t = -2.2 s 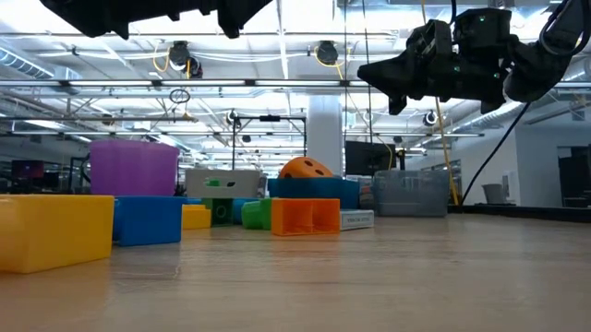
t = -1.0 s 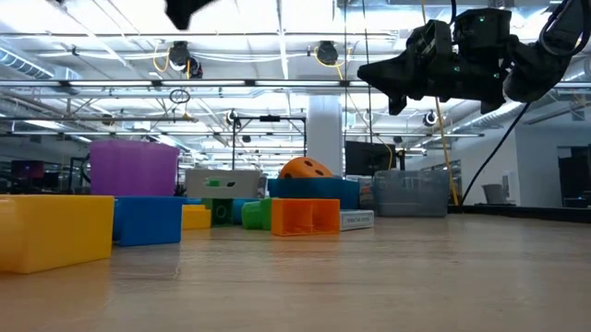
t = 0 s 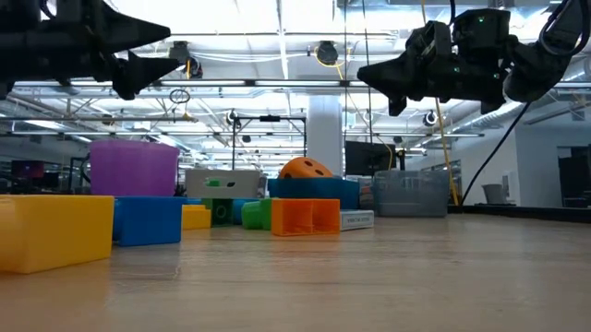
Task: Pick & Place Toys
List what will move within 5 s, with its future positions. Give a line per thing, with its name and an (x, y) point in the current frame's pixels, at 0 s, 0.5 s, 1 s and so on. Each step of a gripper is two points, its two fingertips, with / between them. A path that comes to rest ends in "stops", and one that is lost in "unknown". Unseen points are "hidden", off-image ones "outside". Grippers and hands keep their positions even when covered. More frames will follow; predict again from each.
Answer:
robot's left gripper: (180, 58)/(169, 28) (186, 49)/(182, 24) (187, 55)/(184, 31) (188, 61)/(187, 42) (204, 77)/(210, 67) (209, 65)/(213, 56) (196, 110)/(193, 96) (162, 173)/(166, 149) (167, 199)/(181, 171) (173, 207)/(189, 182) (183, 201)/(192, 189)
robot's right gripper: (359, 71)/(358, 73) (358, 71)/(357, 74) (356, 19)/(355, 20) (326, 36)/(326, 36) (344, 72)/(340, 78) (357, 84)/(348, 97) (350, 70)/(339, 87) (349, 68)/(338, 86) (360, 82)/(347, 99) (375, 107)/(361, 124) (384, 124)/(368, 139)

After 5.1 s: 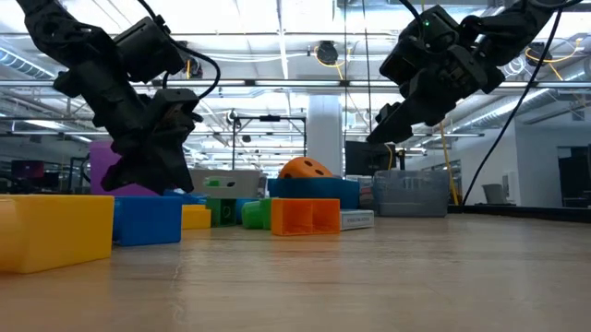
blue toy block: (185, 207) (202, 182) (218, 162) (225, 166) (232, 170) hidden hidden hidden hidden hidden hidden
robot's left gripper: (184, 200)/(193, 190) (199, 187)/(201, 184) (226, 123)/(227, 122) (228, 130)/(229, 129) (238, 157)/(239, 157) (247, 150)/(255, 146) (256, 145)/(265, 138) (258, 142)/(268, 135) (264, 144)/(271, 135) (247, 150)/(249, 142) (204, 154)/(200, 146)

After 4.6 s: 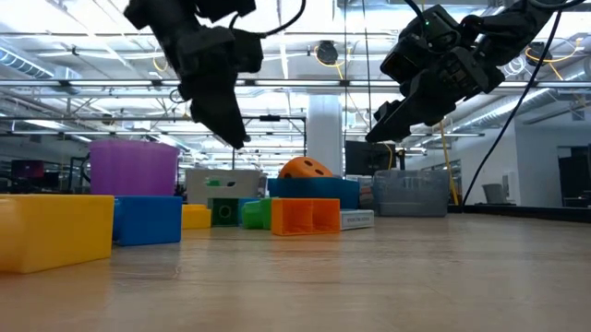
green toy brick: hidden hidden hidden hidden hidden hidden hidden hidden hidden (210, 136) (232, 156)
robot's left gripper: (244, 148)/(246, 140) (198, 156)/(194, 150) (210, 158)/(216, 154) (197, 165)/(204, 159) (112, 162)/(118, 170) (120, 167)/(115, 173) (115, 189)/(94, 199) (127, 203)/(108, 216) (132, 211)/(123, 215) (205, 149)/(203, 150) (243, 146)/(245, 147)

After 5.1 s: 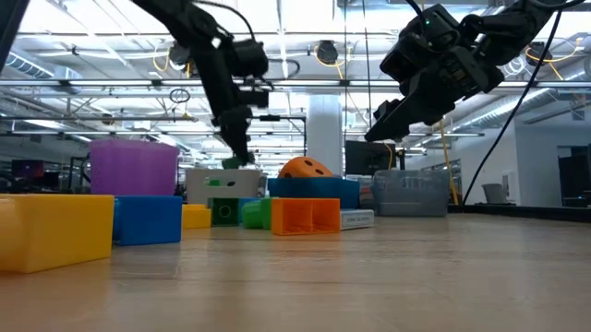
green toy brick: (237, 161) (228, 184) stops
red-orange toy brick: hidden hidden hidden hidden hidden hidden hidden (295, 108) (294, 95) (293, 80) (292, 75)
robot's left gripper: (246, 158)/(248, 159) (247, 164)/(251, 166) (255, 109)/(257, 101) (274, 67)/(269, 50) (272, 41)/(271, 23) (272, 36)/(271, 18) (272, 35)/(271, 18) (270, 60)/(273, 50) (290, 72)/(292, 62) (297, 81)/(298, 71) (297, 81)/(298, 71)
robot's right gripper: (382, 124)/(366, 136) (361, 93)/(348, 109) (337, 51)/(329, 70) (302, 95)/(303, 109) (287, 195)/(297, 198) (290, 202)/(299, 203) (290, 192)/(294, 192) (310, 103)/(311, 105) (312, 83)/(313, 87) (309, 75)/(310, 78) (309, 71)/(309, 75)

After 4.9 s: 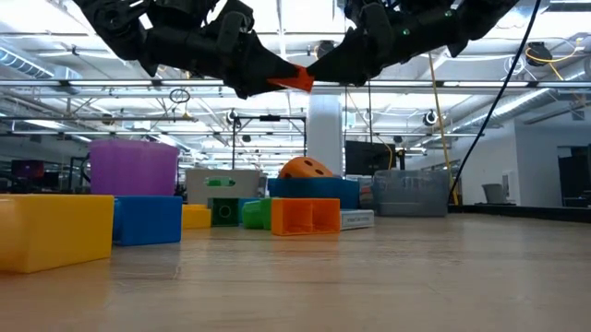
red-orange toy brick: (292, 76) (292, 74) (291, 72) (276, 74) (238, 137) (242, 158) (228, 178) (223, 183) stops
robot's left gripper: (297, 81)/(298, 71) (297, 79)/(298, 72) (298, 74)/(298, 69) (279, 76)/(280, 73) (242, 138)/(245, 137) (242, 164)/(245, 163) (245, 152)/(251, 149) (210, 128)/(213, 121) (187, 149)/(187, 144) (186, 188)/(182, 188) (184, 209)/(179, 211)
robot's right gripper: (309, 71)/(309, 75) (308, 69)/(308, 73) (308, 66)/(308, 72) (330, 50)/(328, 60) (337, 80)/(336, 90) (344, 85)/(342, 94) (344, 85)/(342, 95) (344, 84)/(342, 95) (344, 85)/(343, 96) (345, 88)/(344, 100) (347, 92)/(345, 103)

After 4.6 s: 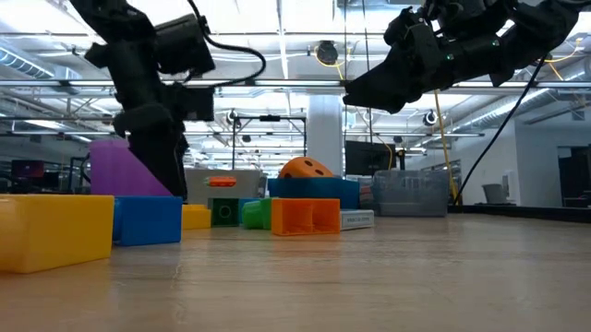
small white and green box: hidden hidden hidden (180, 195) (228, 146) (275, 97) (301, 101) (309, 98) (309, 93) (308, 77) (307, 69)
robot's left gripper: (186, 194)/(181, 194) (183, 210)/(178, 212) (180, 221)/(173, 225) (193, 197)/(191, 198) (269, 84)/(268, 78) (284, 95)/(286, 97) (311, 98)/(312, 104) (318, 92)/(319, 98) (308, 71)/(309, 77) (284, 49)/(283, 38) (302, 79)/(300, 68)
robot's right gripper: (345, 89)/(344, 100) (347, 93)/(345, 103) (347, 93)/(345, 103) (347, 93)/(345, 103) (346, 90)/(344, 101) (324, 79)/(327, 100) (308, 81)/(311, 101) (310, 92)/(311, 103) (311, 93)/(312, 97) (310, 78)/(309, 81) (309, 70)/(308, 73)

